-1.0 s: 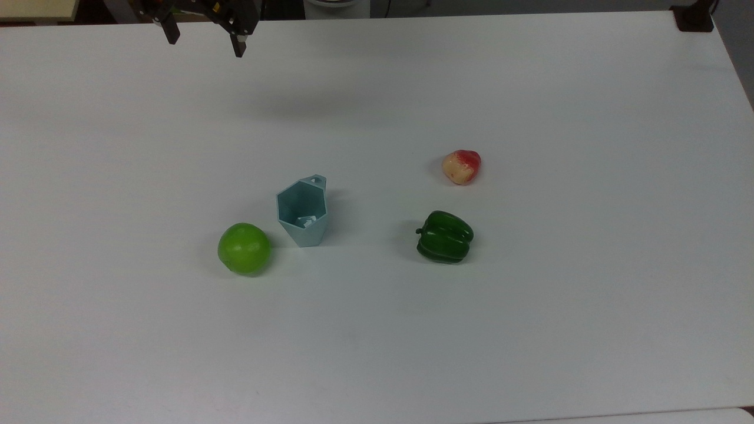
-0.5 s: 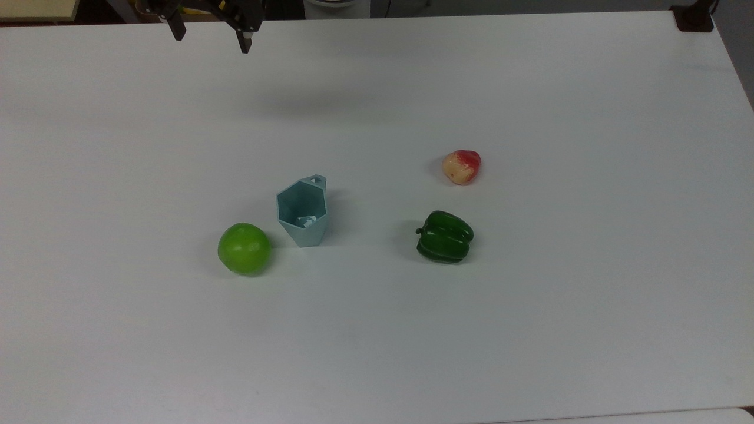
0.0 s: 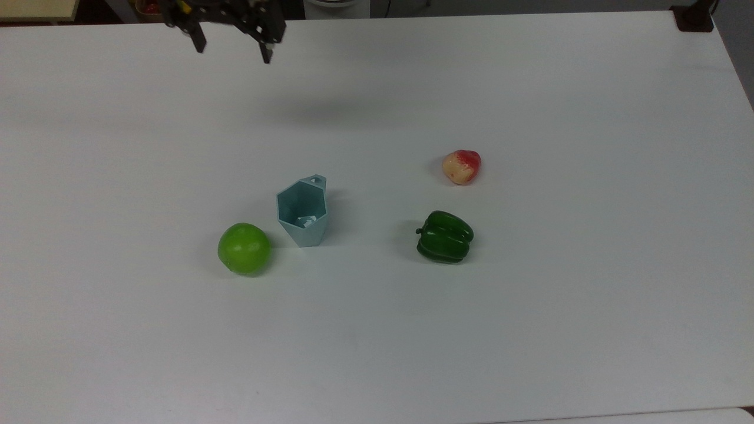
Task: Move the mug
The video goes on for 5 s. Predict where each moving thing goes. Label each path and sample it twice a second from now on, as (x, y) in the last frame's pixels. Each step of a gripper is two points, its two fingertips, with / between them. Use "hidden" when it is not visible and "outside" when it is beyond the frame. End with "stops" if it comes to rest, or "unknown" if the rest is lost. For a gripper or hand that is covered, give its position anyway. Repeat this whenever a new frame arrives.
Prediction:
light blue hexagonal mug: (303, 211) (303, 211) (303, 211) (303, 211) (303, 211) (302, 211) (301, 211) (298, 209) (289, 177) (281, 139) (278, 120)
gripper: (206, 51)/(266, 60) (265, 89)/(320, 105) (274, 127)/(324, 148) (291, 159)/(334, 176) (299, 169)/(336, 182) (304, 180)/(333, 192) (311, 185)/(326, 191) (311, 185)/(324, 191) (299, 156)/(313, 161) (281, 109)/(296, 113) (287, 95)/(301, 99)

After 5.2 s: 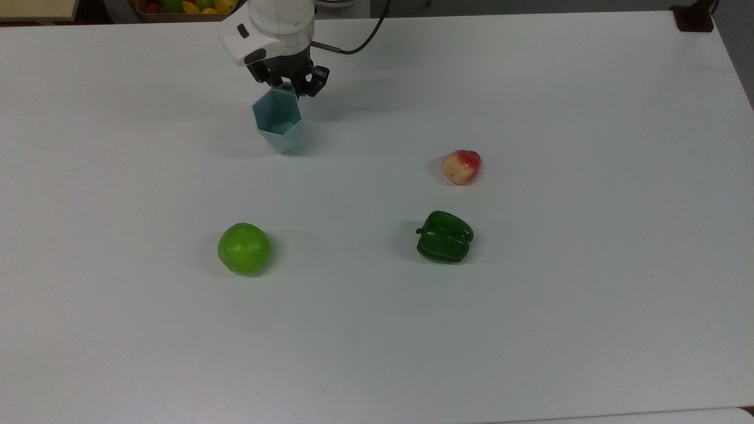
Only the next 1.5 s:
gripper: (283, 94)/(297, 98) (276, 90)/(291, 94) (263, 82)/(304, 93) (228, 48)/(281, 63)

